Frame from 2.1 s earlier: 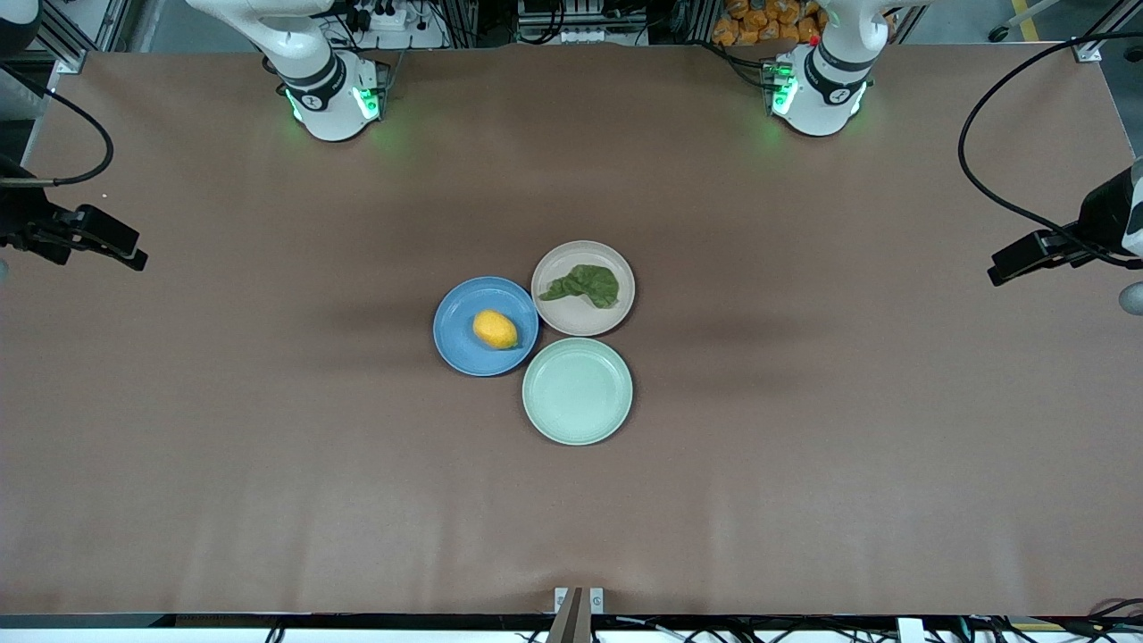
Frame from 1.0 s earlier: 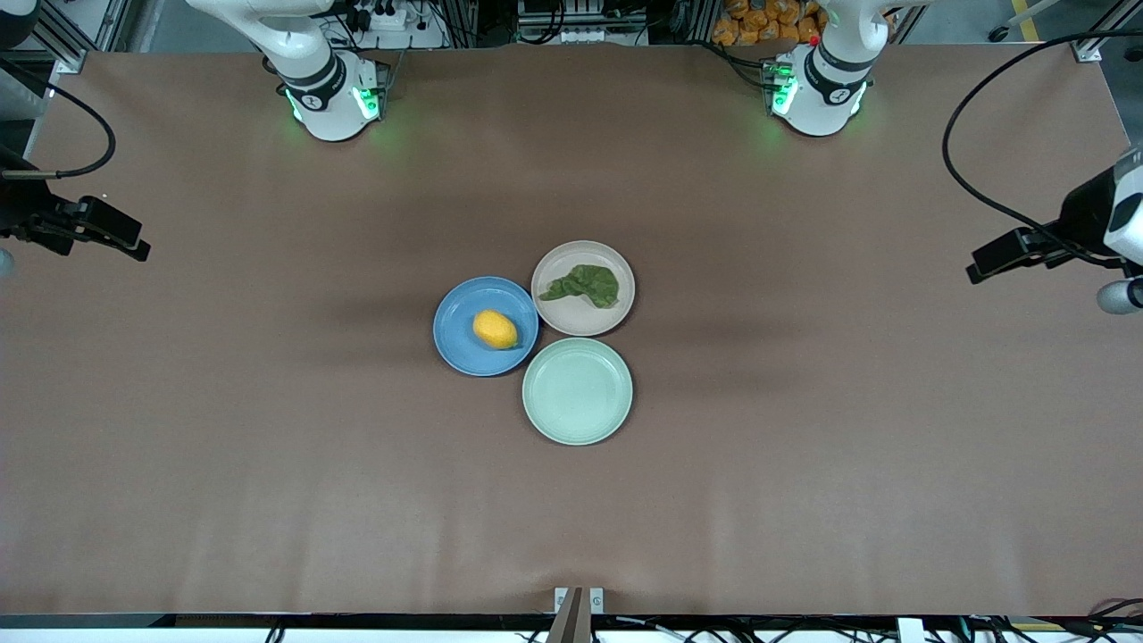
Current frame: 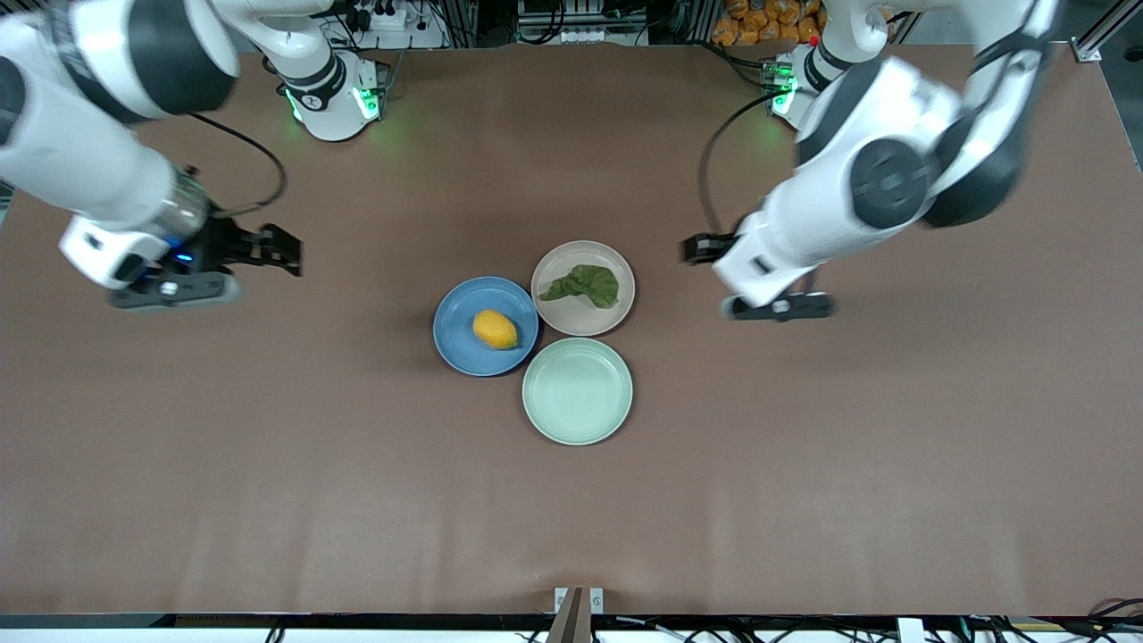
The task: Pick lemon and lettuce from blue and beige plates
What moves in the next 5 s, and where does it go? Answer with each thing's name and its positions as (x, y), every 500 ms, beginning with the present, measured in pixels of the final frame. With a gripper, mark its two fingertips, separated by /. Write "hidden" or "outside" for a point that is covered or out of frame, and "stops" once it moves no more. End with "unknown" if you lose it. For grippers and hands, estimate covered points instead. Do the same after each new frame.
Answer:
yellow lemon: (497, 330) (497, 330) (497, 330) (497, 330) (497, 330) (498, 331) (500, 332) (500, 335) (473, 343) (386, 345) (274, 361)
green lettuce leaf: (584, 286) (584, 286) (584, 286) (584, 286) (584, 286) (581, 286) (578, 287) (575, 293) (613, 316) (681, 337) (788, 359)
robot's left gripper: (693, 260)/(753, 259) (596, 289)/(646, 285) (561, 288)/(608, 281) (559, 298)/(603, 290) (561, 302)/(604, 293) (567, 302)/(596, 294) (578, 300)/(582, 299) (580, 307)/(581, 306) (622, 320)/(623, 320) (701, 343)/(701, 343) (809, 366)/(810, 366)
robot's right gripper: (232, 278)/(295, 269) (340, 300)/(396, 283) (418, 311)/(466, 291) (454, 320)/(497, 303) (463, 325)/(504, 310) (472, 326)/(510, 312) (470, 331)/(509, 316) (473, 334)/(509, 320) (458, 344)/(491, 333) (350, 334)/(388, 324) (224, 347)/(262, 342)

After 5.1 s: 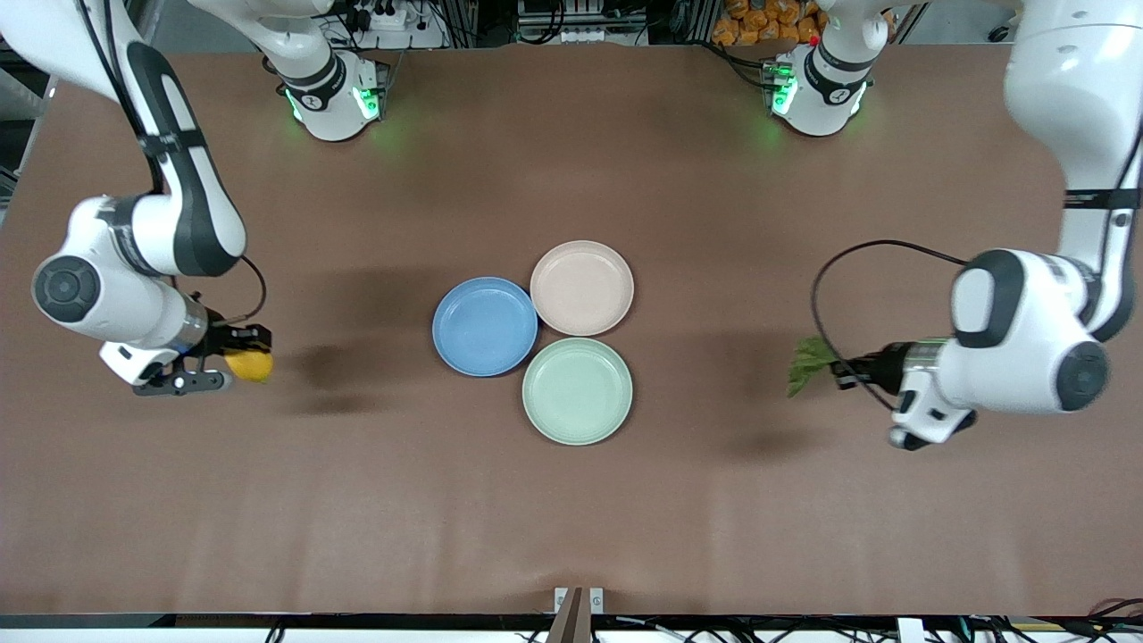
yellow lemon: (248, 364) (281, 372) stops
green lettuce leaf: (813, 364) (839, 372) (829, 378) (838, 387) stops
robot's left gripper: (833, 368)/(834, 367) (865, 371)/(866, 370) (850, 376)/(855, 374) (842, 384)/(877, 376) (885, 392)/(935, 387) (925, 385)/(984, 380) (973, 335)/(1043, 329) (994, 277)/(1072, 269) (1002, 272)/(1080, 264) (1008, 268)/(1086, 259) (1014, 265)/(1092, 255)
robot's right gripper: (230, 351)/(266, 348) (268, 363)/(300, 361) (267, 363)/(300, 362) (242, 378)/(289, 377) (178, 366)/(230, 366) (111, 322)/(172, 323) (65, 280)/(132, 281) (45, 267)/(119, 266) (65, 260)/(139, 256) (29, 236)/(108, 233) (19, 228)/(99, 225)

